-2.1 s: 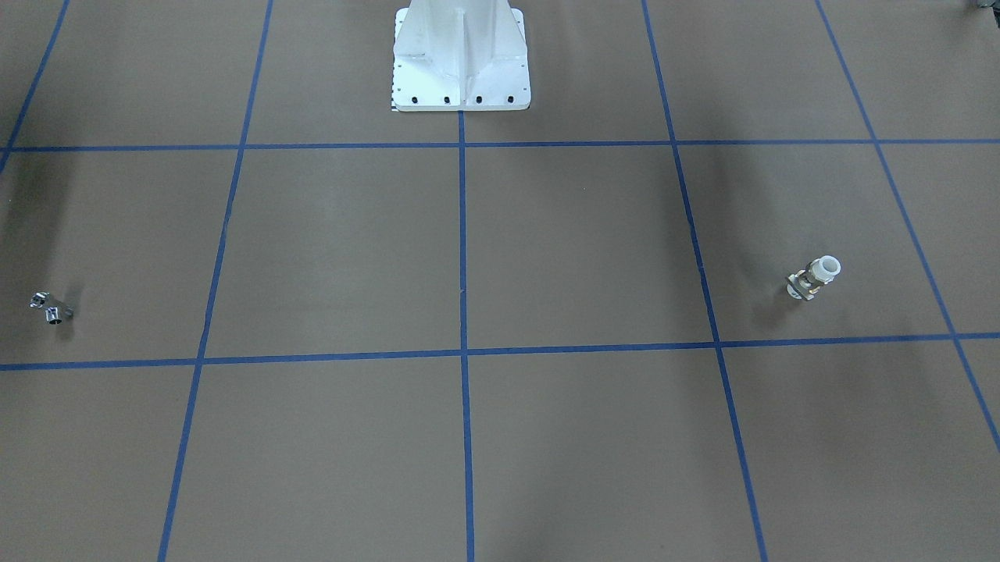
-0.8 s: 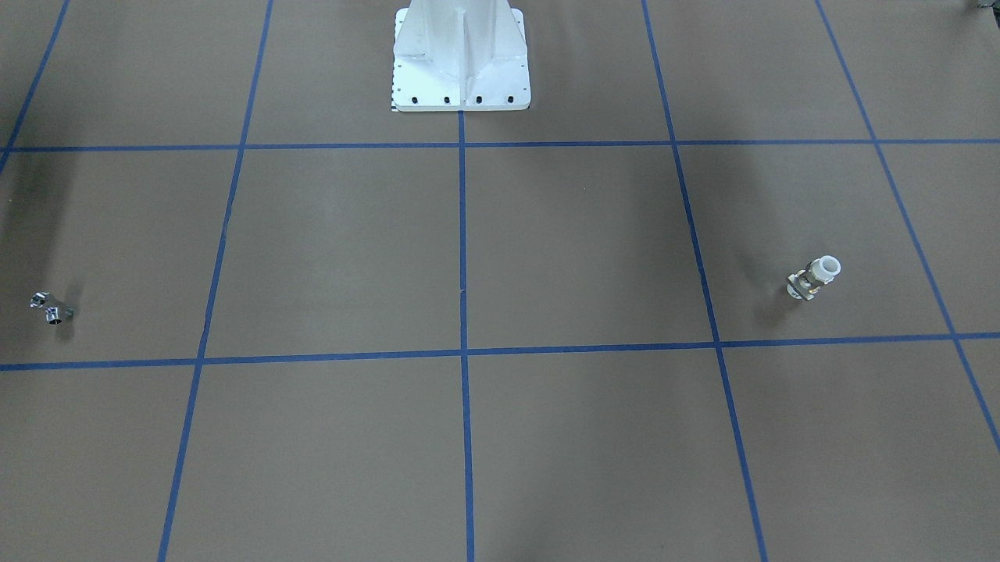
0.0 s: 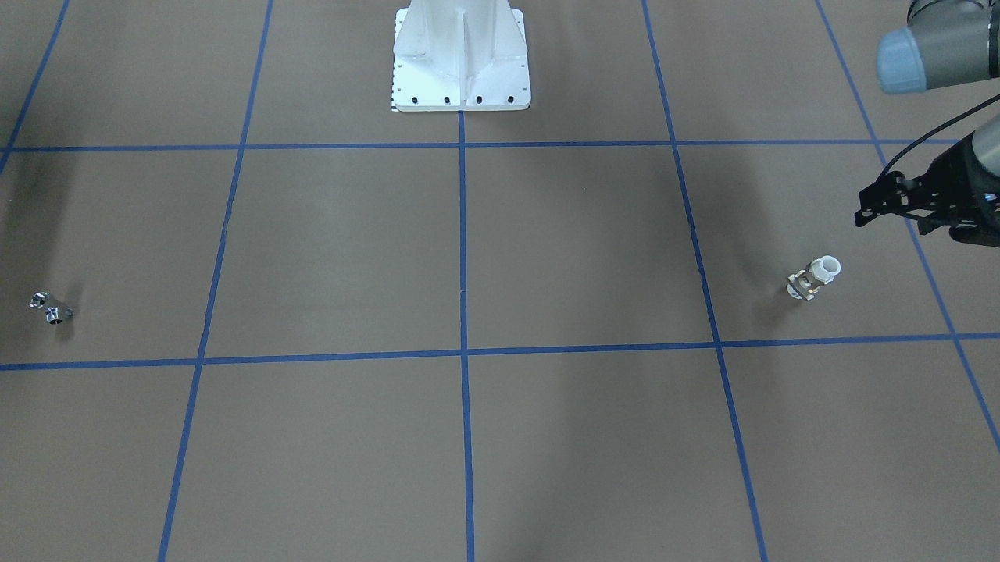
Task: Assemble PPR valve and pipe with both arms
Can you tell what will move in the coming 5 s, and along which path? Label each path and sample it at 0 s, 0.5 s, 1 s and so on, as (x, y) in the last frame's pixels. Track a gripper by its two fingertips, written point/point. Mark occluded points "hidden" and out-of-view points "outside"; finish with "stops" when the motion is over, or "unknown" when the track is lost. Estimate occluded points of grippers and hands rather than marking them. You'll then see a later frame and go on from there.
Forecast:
white PPR valve: (812, 278) (812, 278) (812, 278) (812, 278) (812, 277) (810, 275) (783, 272) (672, 265) (572, 263) (494, 269) (448, 275)
robot's left gripper: (919, 230)/(859, 222) (871, 250)/(816, 245) (852, 257)/(797, 254) (850, 269)/(795, 267) (848, 273)/(796, 271) (837, 272)/(803, 270) (826, 266)/(798, 264) (738, 257)/(706, 258) (561, 249)/(529, 251) (475, 265)/(444, 265) (471, 275)/(441, 275)

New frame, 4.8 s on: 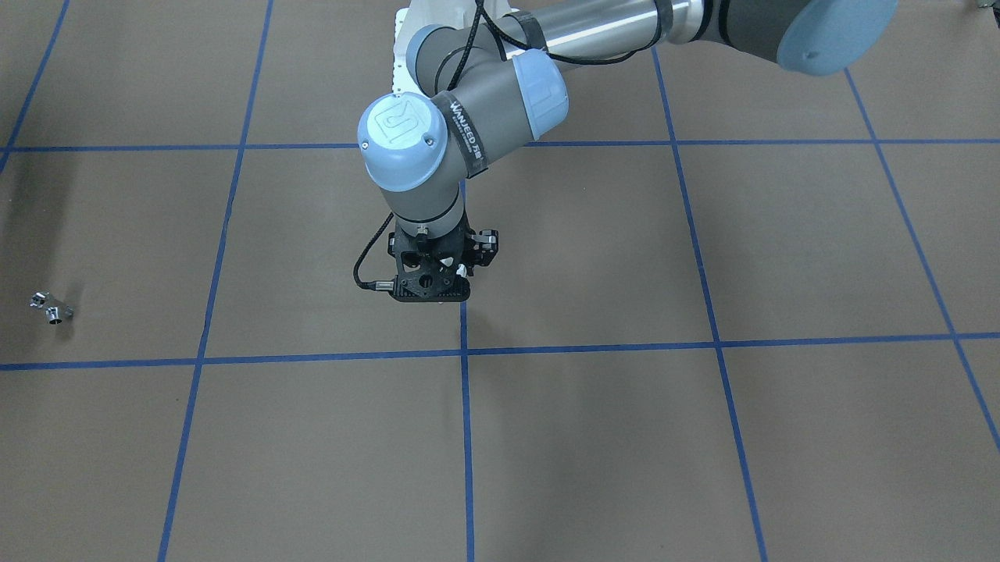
robot's left gripper: (469, 271)/(440, 271) (473, 277)/(445, 276) (480, 278)/(453, 277) (482, 279)/(453, 277) (492, 279)/(437, 275) (507, 273)/(447, 269) (629, 231)/(567, 221) (694, 209)/(634, 198) stops
robot's right gripper: outside outside outside outside outside outside outside outside (34, 285)/outside (55, 289)/outside (54, 297)/(3, 318)

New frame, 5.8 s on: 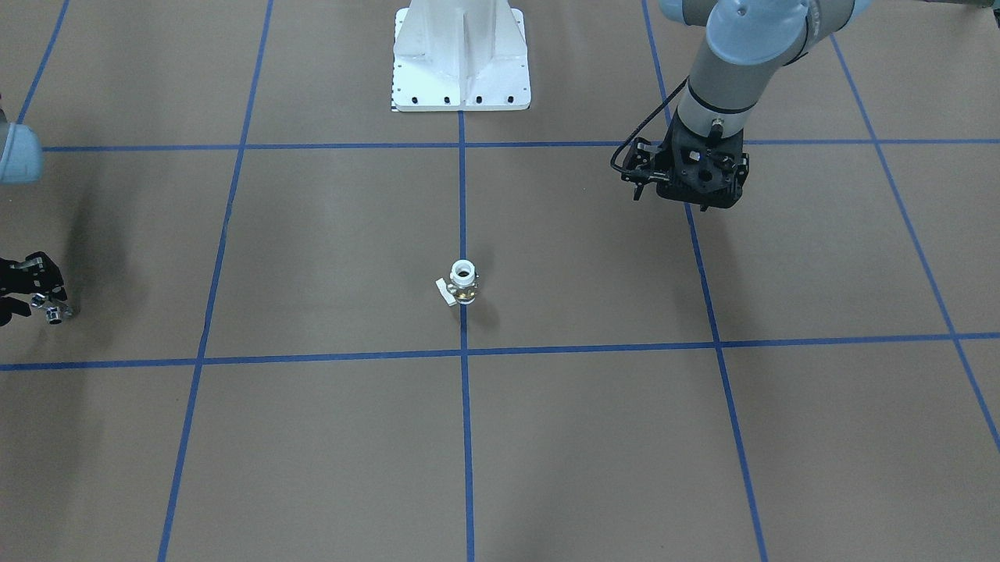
chrome pipe fitting: (50, 308) (44, 315) (38, 322) (31, 329) (154, 304) (279, 278) (364, 267) (410, 269) (455, 272) hidden hidden
robot's left gripper: (699, 208)/(639, 197) (699, 208)/(638, 197) (699, 208)/(639, 197) (726, 213)/(664, 201) (829, 223)/(765, 208) (913, 238)/(850, 225) (929, 243)/(868, 233) stops
robot's right gripper: (49, 306)/(12, 321) (46, 308)/(17, 320) (36, 314)/(17, 321) (20, 318)/outside (156, 291)/(132, 295) (308, 267)/(286, 270) (382, 245)/(361, 248) (429, 247)/(409, 249) (461, 261)/(442, 263) (469, 265)/(450, 267) (471, 263)/(453, 265)

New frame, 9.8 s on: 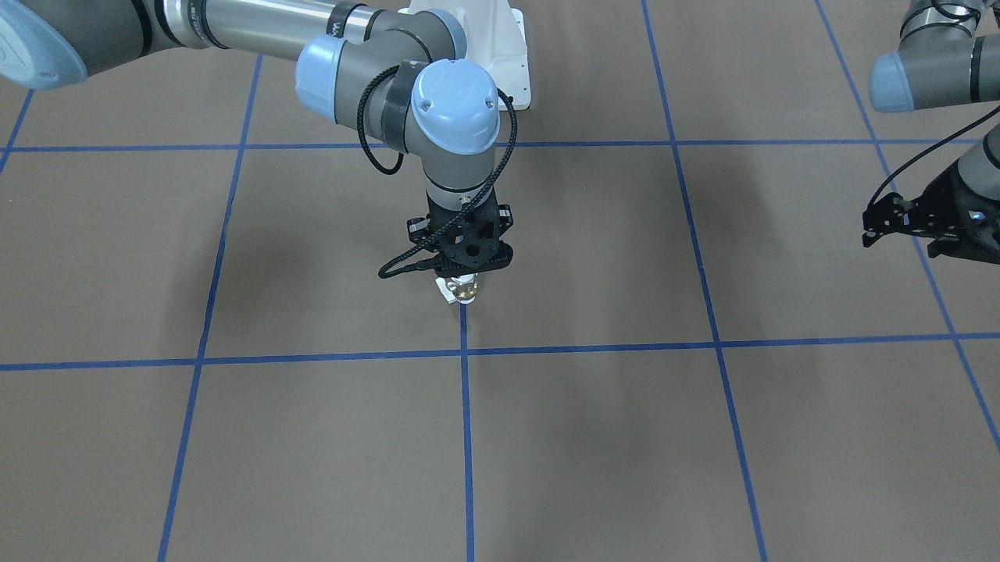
robot's left gripper: (928, 254)/(867, 243) (927, 254)/(867, 244) (927, 254)/(867, 244) (927, 254)/(866, 244) (927, 254)/(866, 244) (926, 255)/(866, 244) (927, 255)/(866, 244) (948, 249)/(887, 237) (982, 238)/(922, 230) outside/(973, 210) outside
robot's right gripper: (471, 266)/(454, 268) (470, 267)/(453, 269) (471, 267)/(453, 270) (482, 267)/(443, 273) (481, 268)/(444, 274) (484, 267)/(444, 273) (496, 260)/(432, 269) (318, 255)/(237, 262) outside outside outside

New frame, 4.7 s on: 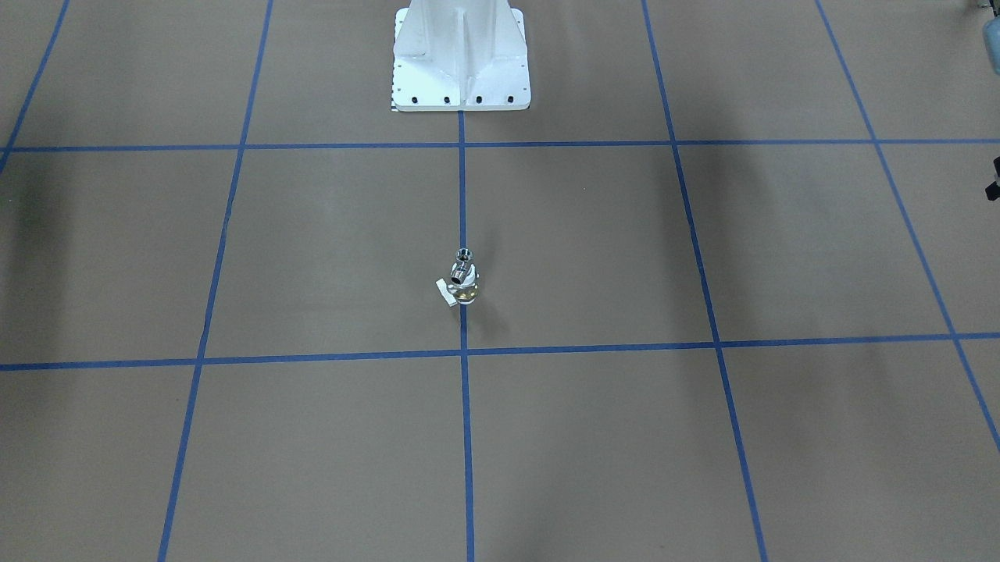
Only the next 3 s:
robot's left gripper: outside/(990, 199) outside stops

